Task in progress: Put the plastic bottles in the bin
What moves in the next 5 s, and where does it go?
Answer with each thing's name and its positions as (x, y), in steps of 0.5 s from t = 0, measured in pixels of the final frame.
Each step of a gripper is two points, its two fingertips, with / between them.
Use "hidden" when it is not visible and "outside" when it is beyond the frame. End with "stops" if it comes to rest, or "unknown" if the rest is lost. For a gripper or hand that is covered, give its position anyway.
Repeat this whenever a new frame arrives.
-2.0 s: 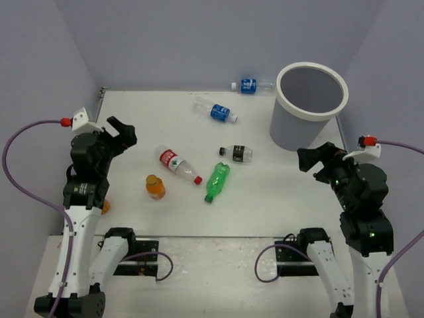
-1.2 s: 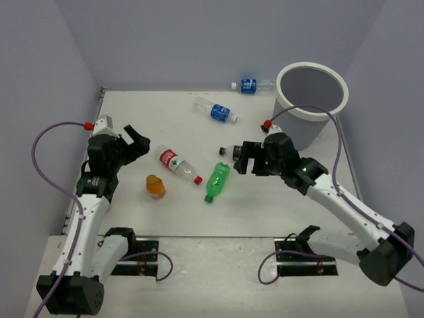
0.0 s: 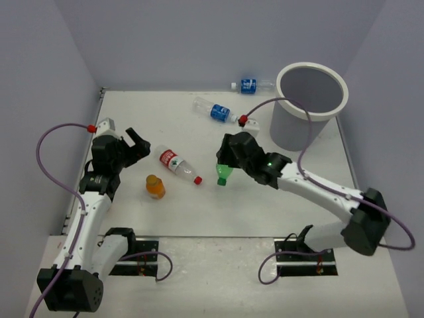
green plastic bottle: (226, 163) (318, 62) (306, 98) hidden hidden hidden hidden hidden hidden hidden hidden
robot's left gripper: (129, 153)/(149, 143) (129, 154)/(149, 144) (130, 154)/(149, 144) (130, 154)/(149, 143) (130, 154)/(149, 144) (129, 155)/(148, 144) (127, 155)/(147, 144) (126, 157)/(146, 146) (127, 159)/(147, 148) (131, 162)/(151, 151) (144, 182)/(167, 175)
robot's right gripper: (219, 154)/(232, 155) (313, 52)/(329, 61) (318, 54)/(341, 67) (292, 52)/(322, 53) (227, 137)/(238, 118) (232, 158)/(240, 140) (233, 154)/(237, 145) (262, 80)/(276, 72) (314, 65)/(341, 71) (306, 68)/(333, 78) (286, 120)/(308, 129)

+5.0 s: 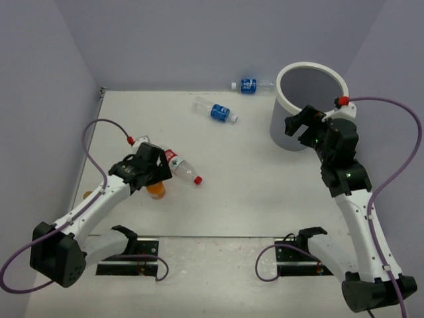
orange juice bottle: (155, 187) (156, 187) (157, 186) (180, 172) (207, 178) (212, 177) (225, 157) (285, 96) (321, 74) hidden hidden
robot's left gripper: (144, 181)/(167, 174) (147, 189)/(162, 185) (149, 189)/(162, 185) (167, 173)/(178, 173) (202, 178)/(207, 183) (207, 175)/(214, 181) (203, 168)/(214, 177) (176, 161)/(198, 160) (168, 164)/(190, 161) (166, 167)/(189, 162) (160, 169)/(179, 158)
robot's right gripper: (287, 118)/(309, 127) (283, 130)/(304, 138) (284, 138)/(305, 146) (245, 167)/(259, 154) (224, 188)/(225, 163) (211, 193)/(210, 171) (211, 183)/(213, 169) (257, 108)/(272, 106) (303, 83)/(324, 91) (303, 88)/(328, 97) (288, 125)/(309, 132)

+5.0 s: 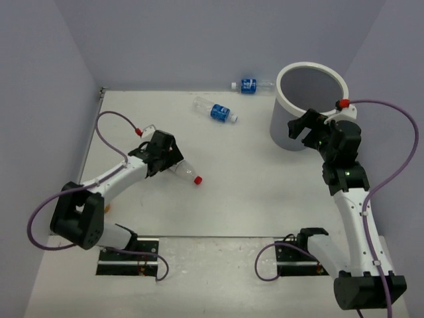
clear bottle with red label: (178, 164) (179, 165) (186, 162) (209, 158) (211, 159) (235, 143) (312, 89) (329, 68) (321, 96) hidden hidden
robot's left gripper: (159, 168)/(178, 158) (169, 165)/(182, 156) (179, 157)/(187, 153) (208, 148)/(216, 147) (213, 150)/(220, 150) (200, 143)/(217, 145) (161, 152)/(183, 143) (146, 166)/(168, 154) (108, 176)/(128, 157) (83, 182)/(98, 161) (83, 199)/(96, 179)
robot's right gripper: (290, 122)/(312, 129) (280, 136)/(300, 142) (258, 154)/(275, 153) (219, 179)/(233, 170) (200, 174)/(211, 165) (208, 161)/(214, 158) (285, 99)/(296, 102) (328, 66)/(339, 72) (314, 69)/(338, 81) (298, 82)/(320, 91) (291, 88)/(312, 98)

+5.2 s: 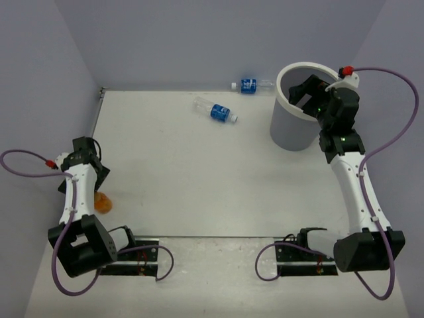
orange juice bottle: (99, 201) (101, 199) (118, 184) (166, 153) (213, 167) (218, 164) (244, 133) (307, 73) hidden hidden hidden
robot's left gripper: (85, 203)/(99, 182) (89, 199)/(97, 187) (96, 190)/(102, 182) (156, 148)/(164, 146) (206, 159)/(213, 162) (204, 154)/(210, 157) (174, 135)/(196, 133) (157, 140)/(178, 132) (167, 130)/(187, 121) (187, 117)/(205, 108) (203, 121)/(217, 109)
robot's right gripper: (291, 88)/(313, 98) (292, 88)/(313, 98) (290, 90)/(311, 98) (231, 144)/(242, 121) (211, 181)/(212, 155) (206, 175)/(209, 165) (224, 143)/(236, 133) (305, 65)/(327, 72) (304, 68)/(330, 76) (291, 109)/(314, 116) (286, 132)/(307, 138)

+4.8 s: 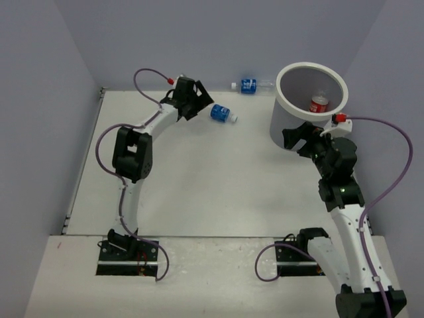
clear bottle with blue label: (215, 111) (216, 109) (219, 104) (219, 103) (230, 100) (252, 136) (263, 159) (272, 160) (299, 113) (321, 81) (317, 101)
robot's left gripper: (198, 114)/(213, 102) (205, 121)/(218, 107) (213, 113)/(223, 98) (217, 107)/(222, 99) (222, 106)/(230, 102) (256, 134)/(257, 146) (262, 163)/(259, 176) (266, 160)/(262, 184) (227, 126)/(244, 146) (192, 126)/(214, 135) (185, 125)/(208, 132)
robot's right gripper: (285, 130)/(306, 135) (287, 139)/(306, 144) (289, 148)/(309, 155) (291, 151)/(311, 158) (282, 155)/(302, 156) (267, 154)/(282, 146) (265, 157)/(279, 143) (268, 151)/(277, 142) (305, 101)/(321, 105) (339, 47)/(358, 58) (336, 49)/(365, 64)

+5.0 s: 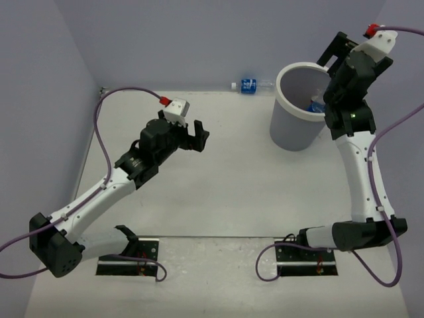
clear bottle with red label: (318, 106) hidden (318, 106) (320, 106) (324, 106) (325, 106) (328, 107) (330, 107) (333, 109) (335, 110) (338, 114)
clear bottle with blue label: (317, 104) hidden (307, 100) (309, 100) (314, 99) (315, 99) (319, 101) (321, 101) (324, 102) (326, 104) (330, 107)
grey bin with white rim: (307, 106) (307, 106) (307, 106) (310, 106) (313, 106) (314, 106) (317, 107) (318, 107) (321, 109) (324, 110) (328, 114)
robot's left gripper: (185, 125)/(208, 132) (165, 132)/(187, 134) (160, 127)/(182, 127) (161, 119)/(182, 119) (162, 115)/(183, 115) (160, 110)/(181, 109) (157, 106)/(177, 104) (152, 103)/(173, 100) (142, 97)/(164, 92) (143, 97)/(165, 92) (146, 101)/(168, 96)
robot's right gripper: (336, 48)/(365, 63) (253, 60)/(281, 56) (225, 94)/(242, 84) (225, 62)/(245, 63) (237, 61)/(248, 73) (240, 79)/(246, 95) (246, 74)/(247, 92) (249, 80)/(249, 97) (250, 86)/(250, 86) (251, 90)/(251, 90) (247, 76)/(249, 93)

